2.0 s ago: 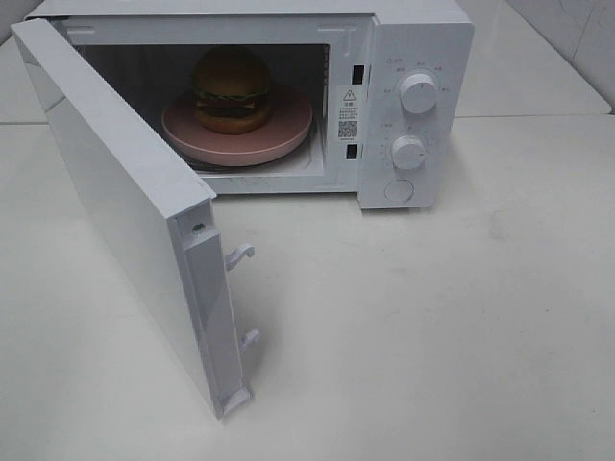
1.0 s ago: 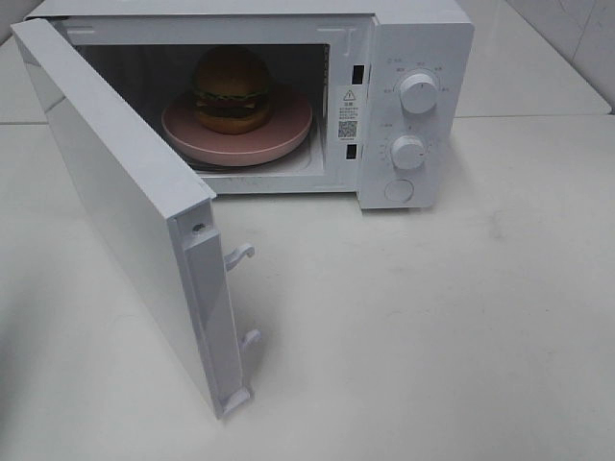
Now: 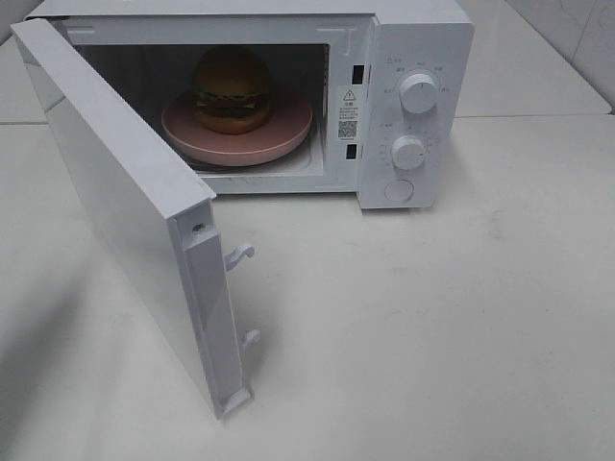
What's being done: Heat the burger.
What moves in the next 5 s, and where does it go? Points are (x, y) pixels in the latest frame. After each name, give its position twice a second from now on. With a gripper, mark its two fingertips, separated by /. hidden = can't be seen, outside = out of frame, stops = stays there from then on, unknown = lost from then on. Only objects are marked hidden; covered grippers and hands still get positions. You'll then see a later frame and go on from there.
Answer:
white microwave door: (135, 213) (135, 213) (162, 189) (200, 156) (207, 139) (207, 127) (207, 117) stops
left gripper: outside (75, 154)/(71, 146) (105, 144)/(100, 136) (164, 126)/(159, 117) (211, 113)/(205, 106) (253, 103)/(247, 97) (285, 98)/(278, 94) (271, 120)/(262, 115) (302, 200)/(296, 190) (279, 319)/(284, 306) (119, 296)/(130, 281)

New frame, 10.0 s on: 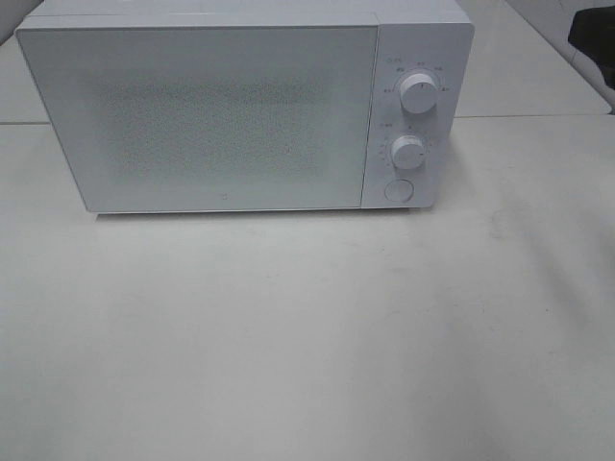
right gripper: (571, 37)/(582, 15) (537, 83)/(581, 78) (492, 124)/(553, 130) (437, 150)/(500, 158) (394, 158)/(455, 163) (379, 154)/(443, 156) (373, 149)/(438, 153) (373, 147)/(437, 152) (373, 148)/(436, 152) (385, 149)/(428, 152) (389, 147)/(426, 153)

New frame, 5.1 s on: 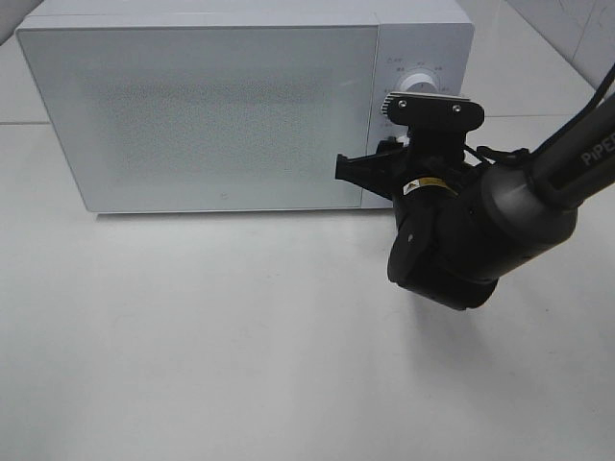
right gripper: (389, 147)/(426, 154) (393, 143)/(425, 158) (398, 139)/(421, 162) (401, 137)/(416, 165) (405, 136)/(411, 168) (403, 136)/(405, 171) (395, 136)/(397, 175) (360, 129)/(367, 177) (376, 140)/(387, 174) (381, 176)/(389, 194) (379, 229)/(380, 228)

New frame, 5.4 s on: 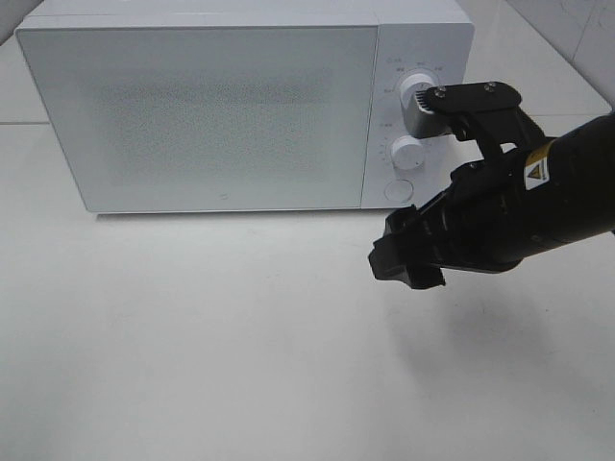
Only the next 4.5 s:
right gripper: (378, 272)/(373, 255) (467, 281)/(458, 262) (595, 300)/(583, 274) outside outside outside outside outside outside (588, 92)/(594, 71)

